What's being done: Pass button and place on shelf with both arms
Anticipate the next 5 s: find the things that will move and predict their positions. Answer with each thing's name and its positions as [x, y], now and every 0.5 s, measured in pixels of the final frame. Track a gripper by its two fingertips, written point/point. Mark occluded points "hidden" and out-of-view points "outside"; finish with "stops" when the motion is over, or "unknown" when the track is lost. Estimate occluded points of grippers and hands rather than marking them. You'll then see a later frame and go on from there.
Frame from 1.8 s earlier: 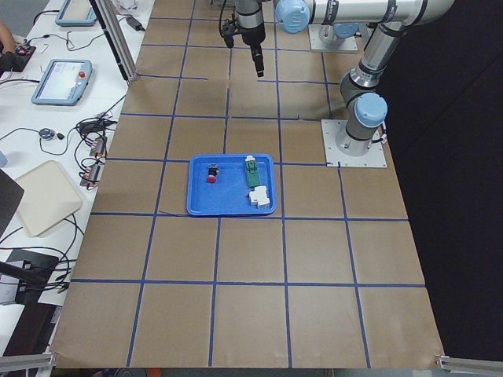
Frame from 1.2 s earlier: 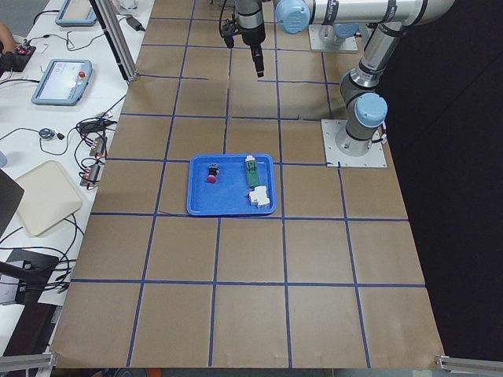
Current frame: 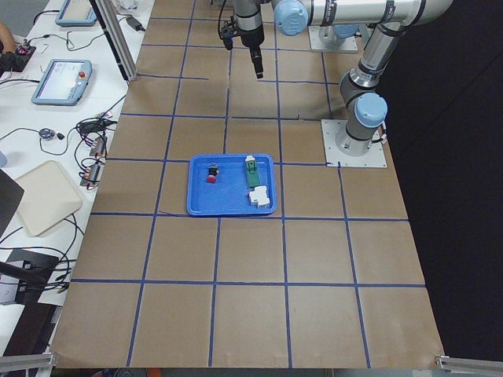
robot's left gripper: [260, 78]/[257, 62] [257, 87]/[251, 71] [244, 124]/[228, 109] [233, 151]/[211, 142] [224, 168]/[200, 165] [221, 173]/[198, 173] [221, 174]/[199, 175] [222, 176]/[201, 177] [224, 176]/[203, 177] [220, 176]/[209, 177] [216, 174]/[207, 174]

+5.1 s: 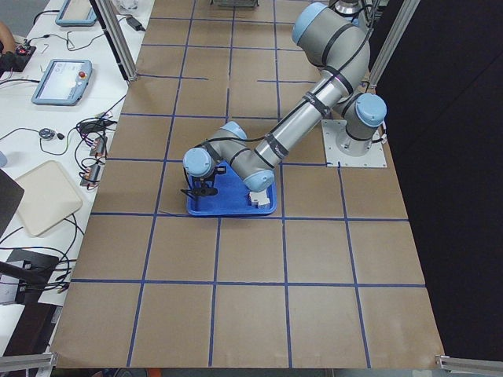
robot's left gripper: [216, 172]/[206, 172] [211, 133]/[201, 133] [214, 77]/[205, 78] [228, 40]/[220, 41] [235, 25]/[226, 26] [235, 19]/[227, 20] [238, 16]/[229, 17] [239, 15]/[231, 16] stops
robot's right gripper: outside outside outside outside outside outside outside [245, 1]/[225, 2] [244, 4]/[225, 6] [244, 8]/[228, 10] [241, 9]/[232, 10]

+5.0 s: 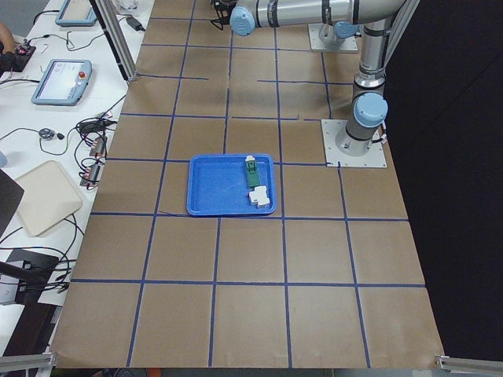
robot's left gripper: [240, 12]/[231, 13] [244, 11]/[227, 12] [242, 14]/[222, 15] [224, 63]/[204, 58] [232, 99]/[213, 89] [247, 88]/[231, 76] [252, 76]/[245, 62] [251, 74]/[251, 58] stops
robot's right gripper: [241, 9]/[232, 10] [240, 9]/[231, 10] [235, 3]/[226, 4] outside outside outside outside outside outside outside outside

